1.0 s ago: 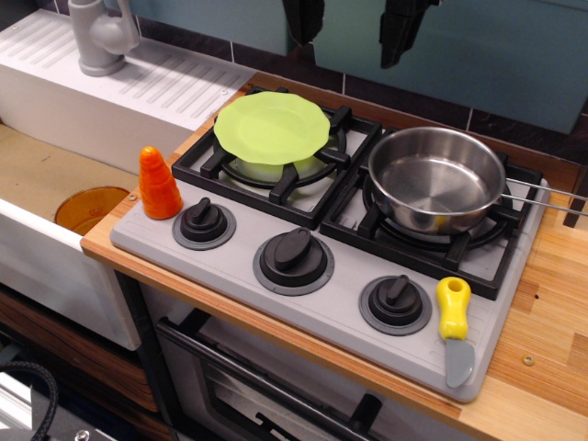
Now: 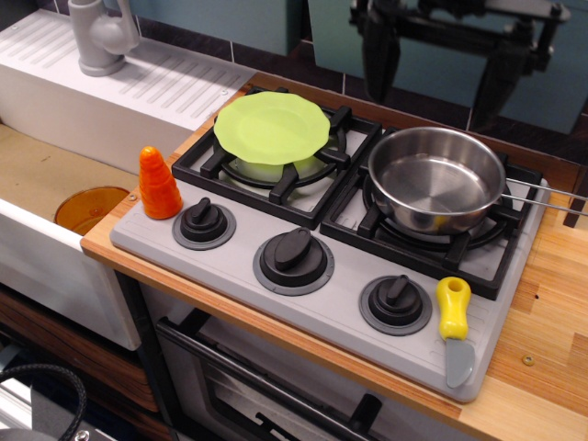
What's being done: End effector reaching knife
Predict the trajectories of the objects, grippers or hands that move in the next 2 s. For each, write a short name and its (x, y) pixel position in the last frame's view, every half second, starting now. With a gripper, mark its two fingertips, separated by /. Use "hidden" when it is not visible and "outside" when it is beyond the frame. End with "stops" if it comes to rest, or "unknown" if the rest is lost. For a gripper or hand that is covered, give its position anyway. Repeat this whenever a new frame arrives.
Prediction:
black robot gripper: (379, 101)/(478, 129) (419, 157)/(514, 185) (430, 209)/(521, 235) (419, 254)/(507, 279) (394, 291)/(481, 316)

